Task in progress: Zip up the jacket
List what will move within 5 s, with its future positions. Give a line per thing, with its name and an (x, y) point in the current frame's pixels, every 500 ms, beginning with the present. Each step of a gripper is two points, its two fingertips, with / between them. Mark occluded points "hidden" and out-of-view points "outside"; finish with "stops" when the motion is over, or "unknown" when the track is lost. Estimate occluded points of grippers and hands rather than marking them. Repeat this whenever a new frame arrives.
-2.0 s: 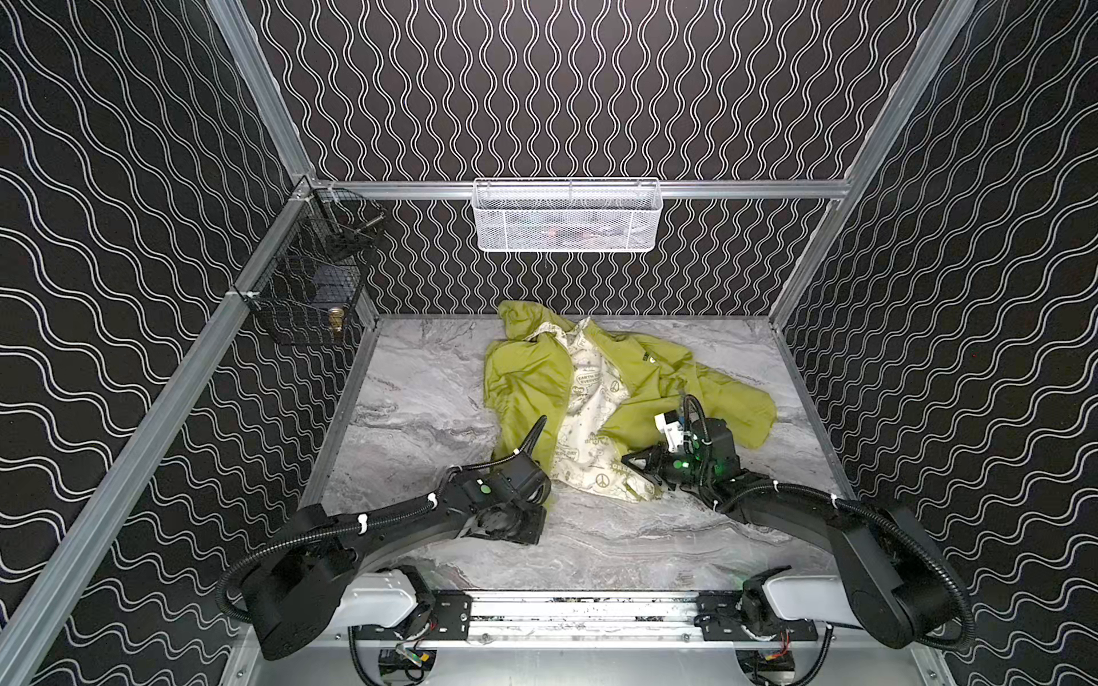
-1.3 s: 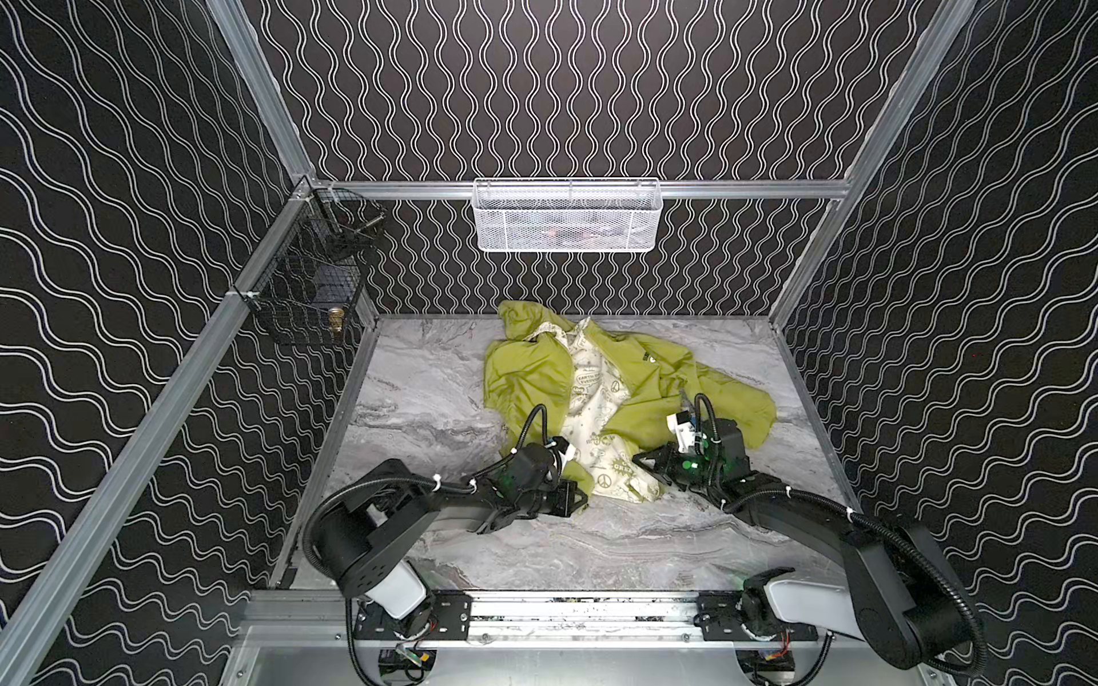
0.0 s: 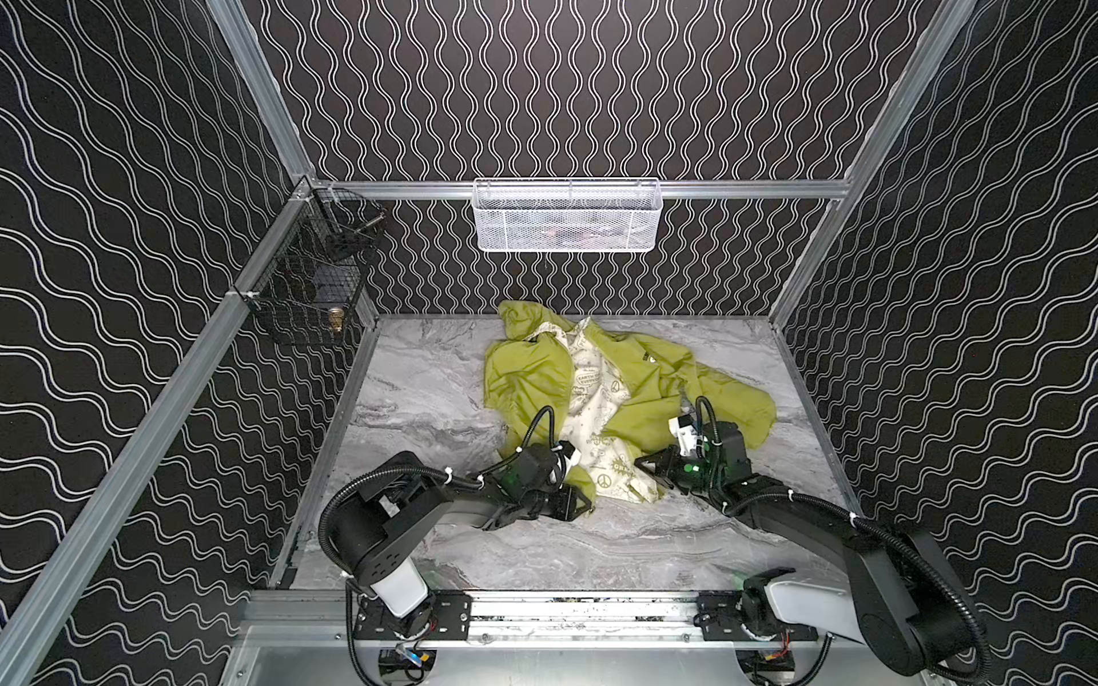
robot's left gripper: (584, 504)/(590, 506) (588, 506)/(594, 507) (591, 507)/(592, 507) (605, 476)/(605, 476) (605, 419)/(605, 419) (602, 383)/(603, 383) (606, 389)/(606, 389) (602, 373)/(602, 373) stops
robot's right gripper: (636, 462)/(636, 462) (635, 464)/(635, 465) (635, 465)/(635, 465) (647, 439)/(647, 439) (664, 394)/(664, 394) (662, 371)/(663, 371) (669, 369)/(669, 369) (657, 367)/(657, 367) (635, 360)/(635, 360) stops

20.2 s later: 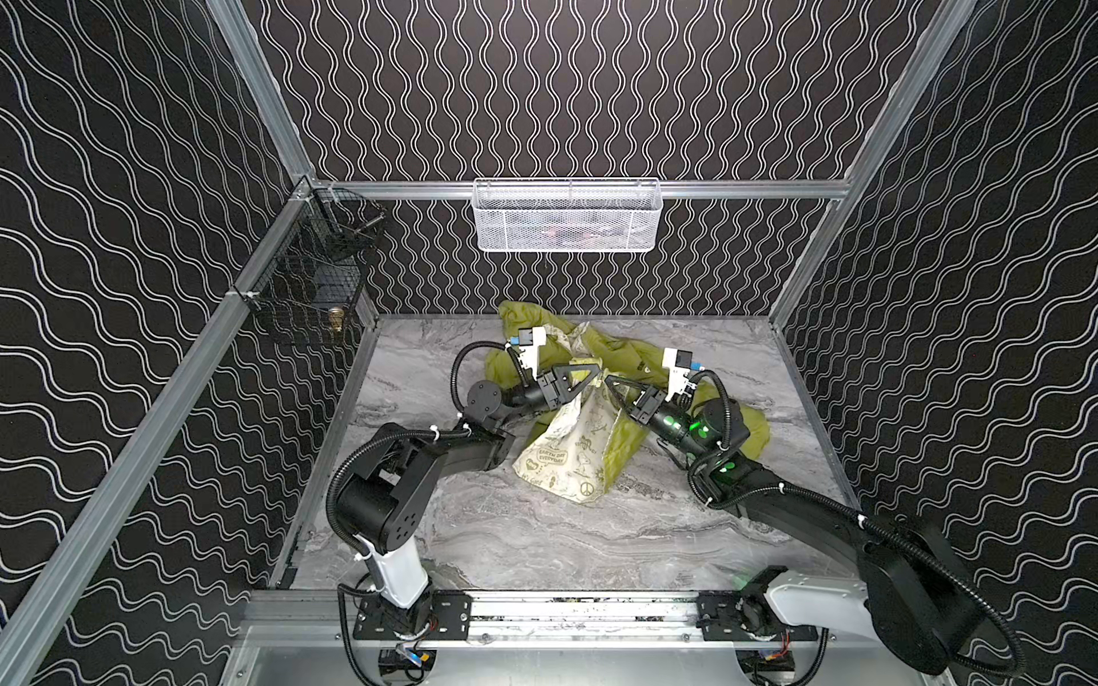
robot's left gripper: (597, 366)/(597, 366) (597, 363)/(597, 363) (595, 367)/(595, 367) (578, 393)/(578, 393) (572, 410)/(572, 410) (555, 423)/(564, 416) (552, 428)/(562, 417) (560, 426)/(568, 414) (562, 424)/(568, 411) (566, 417)/(570, 407) (568, 409)/(568, 409)
robot's right gripper: (607, 379)/(607, 379) (604, 382)/(604, 382) (601, 386)/(601, 386) (585, 406)/(586, 406) (580, 418)/(580, 419) (573, 421)/(573, 421) stops

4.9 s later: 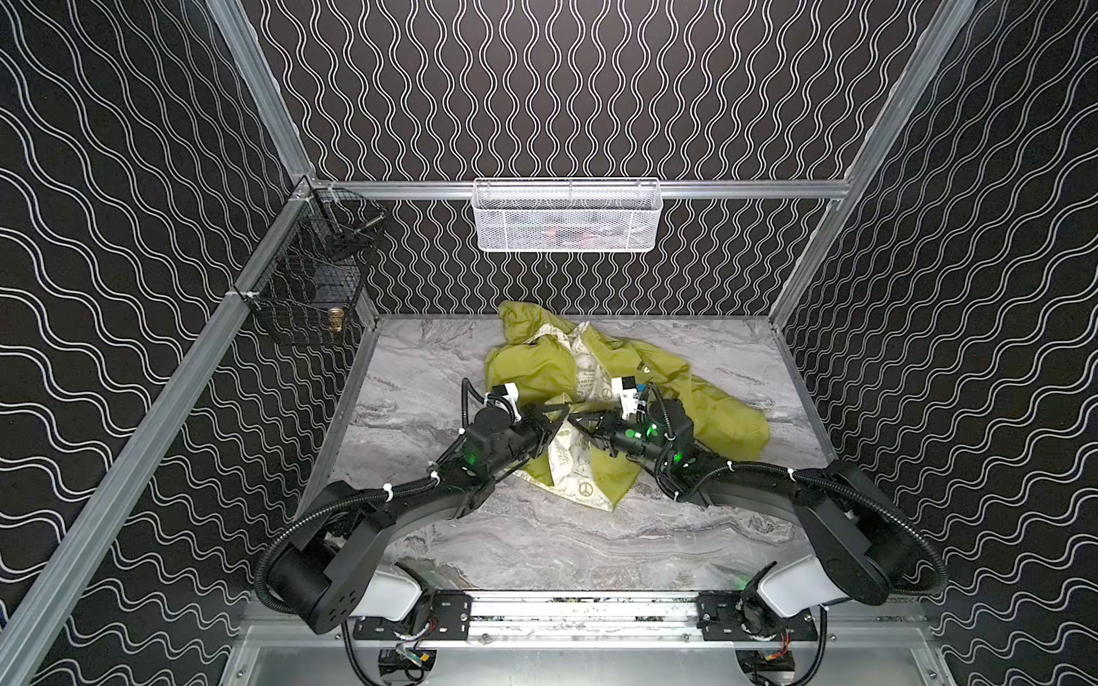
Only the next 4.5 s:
robot's left gripper: (567, 410)/(568, 409) (567, 409)/(568, 407) (568, 404)/(569, 403) (582, 404)/(583, 404) (584, 411)/(585, 411) (585, 419)/(586, 419) stops
robot's right gripper: (570, 418)/(570, 418) (568, 417)/(568, 418) (592, 422)/(593, 426) (598, 394)/(601, 397) (595, 397)/(598, 402) (586, 390)/(591, 395) (578, 410)/(584, 416) stops

